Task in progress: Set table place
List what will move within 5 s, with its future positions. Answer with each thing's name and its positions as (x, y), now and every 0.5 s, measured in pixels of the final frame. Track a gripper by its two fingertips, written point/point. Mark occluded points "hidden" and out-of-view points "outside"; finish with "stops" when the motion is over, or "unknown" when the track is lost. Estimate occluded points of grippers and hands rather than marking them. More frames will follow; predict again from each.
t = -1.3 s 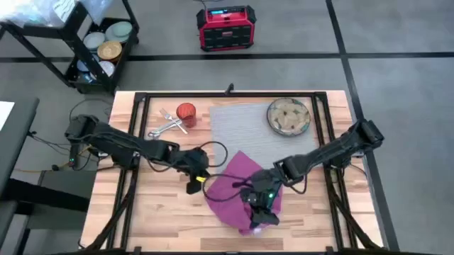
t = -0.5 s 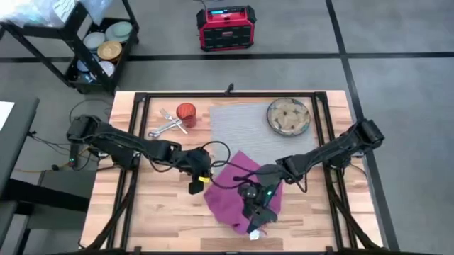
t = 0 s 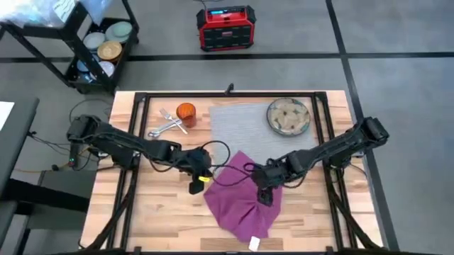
purple cloth napkin: (243, 196) (244, 189) (245, 182) (245, 175) (244, 174) (243, 178) (243, 183) (243, 183) (243, 183) (243, 183) (246, 180)
left gripper: (209, 179)/(211, 174) (209, 181)/(211, 176) (208, 184)/(210, 179) (208, 186)/(210, 182) (206, 188)/(209, 184) (206, 189)/(208, 185) (206, 190)/(208, 185) (206, 191)/(208, 186) (205, 192)/(207, 188) (204, 193)/(206, 189) (207, 188)/(210, 184)
right gripper: (260, 201)/(265, 203) (253, 182)/(257, 184) (246, 163)/(250, 165) (241, 154)/(243, 155) (237, 183)/(240, 184) (240, 198)/(244, 200) (240, 185)/(245, 188) (237, 176)/(242, 179) (236, 176)/(241, 179) (234, 177)/(239, 180) (239, 174)/(243, 177)

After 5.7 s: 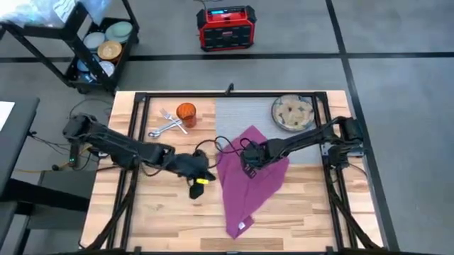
purple cloth napkin: (250, 176) (247, 175) (244, 174) (240, 174) (240, 174) (240, 173) stops
left gripper: (213, 180)/(214, 176) (208, 179)/(209, 175) (203, 177)/(204, 174) (198, 176)/(199, 174) (211, 175)/(214, 171) (211, 173)/(214, 168) (202, 170)/(204, 165) (192, 167)/(195, 162) stops
right gripper: (245, 170)/(248, 172) (251, 170)/(254, 173) (257, 171)/(260, 173) (262, 171)/(265, 174) (262, 171)/(265, 174) (263, 165)/(266, 167) (263, 156)/(267, 157) (264, 146)/(268, 147) (259, 132)/(264, 133) (255, 119)/(261, 120) (256, 114)/(262, 115)

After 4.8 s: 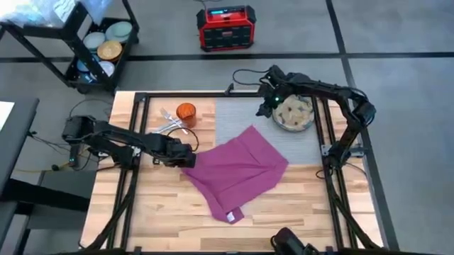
right gripper: (256, 115)/(262, 116) (256, 113)/(262, 114) (256, 111)/(263, 113) (257, 110)/(264, 111) (257, 110)/(263, 111) (254, 117)/(260, 118) (252, 126)/(258, 128) (251, 132)/(257, 135) (254, 128)/(260, 131) (254, 128)/(260, 130) (252, 132)/(257, 134)

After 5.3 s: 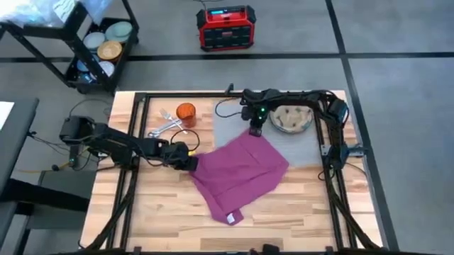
purple cloth napkin: (238, 174) (234, 165) (230, 156) (226, 147) (220, 137) (216, 128) (217, 124) (218, 120) (220, 117) (223, 119) (214, 109)
left gripper: (193, 167)/(195, 163) (188, 154)/(190, 150) (184, 140)/(185, 137) (178, 128)/(178, 125) (167, 121)/(166, 118) (158, 115)/(157, 112) (158, 112)/(158, 110) (159, 110)/(158, 107) (160, 107)/(159, 104) (161, 103)/(160, 100) (146, 87)/(145, 84)
right gripper: (252, 132)/(255, 134) (257, 122)/(259, 124) (262, 112)/(264, 114) (268, 101)/(269, 104) (272, 92)/(273, 94) (276, 83)/(277, 86) (279, 82)/(280, 85) (283, 80)/(283, 83) (286, 79)/(286, 82) (289, 79)/(289, 81) (292, 74)/(292, 76)

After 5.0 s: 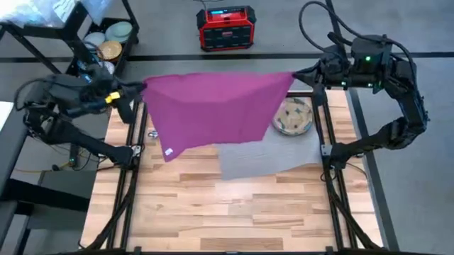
purple cloth napkin: (214, 109) (219, 110) (219, 120) (228, 131) (224, 152) (220, 179) (216, 187) (211, 168) (204, 159) (203, 170) (198, 175)
left gripper: (146, 87)/(145, 84) (154, 91)/(153, 88) (160, 102)/(159, 99) (166, 119)/(165, 116) (167, 145)/(167, 142) (163, 169)/(162, 167) (160, 159)/(160, 157) (159, 130)/(158, 127) (152, 130)/(152, 127) (155, 166)/(155, 163) (151, 188)/(155, 184)
right gripper: (292, 74)/(292, 76) (289, 76)/(290, 79) (289, 89)/(289, 91) (295, 100)/(296, 103) (289, 124)/(290, 127) (285, 152)/(286, 155) (276, 146)/(277, 149) (270, 130)/(270, 132) (256, 130)/(257, 133) (251, 165)/(253, 167) (250, 182)/(252, 184)

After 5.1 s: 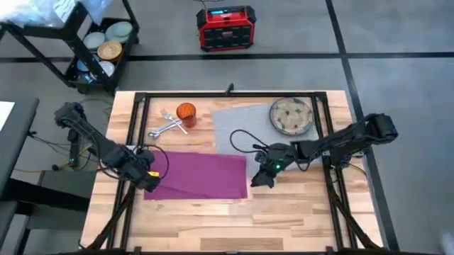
left gripper: (150, 191)/(155, 187) (162, 186)/(166, 182) (174, 182)/(177, 178) (177, 181)/(179, 177) (177, 181)/(179, 178) (177, 181)/(179, 178) (177, 181)/(180, 178) (177, 181)/(180, 177) (178, 178)/(181, 174) (179, 174)/(182, 171) (182, 169)/(184, 166)
right gripper: (250, 184)/(253, 187) (247, 174)/(250, 177) (244, 164)/(247, 168) (243, 162)/(247, 165) (243, 161)/(247, 165) (241, 163)/(244, 165) (241, 161)/(242, 163) (236, 146)/(238, 148) (236, 140)/(238, 143) (237, 137)/(239, 140) (238, 142)/(240, 145)

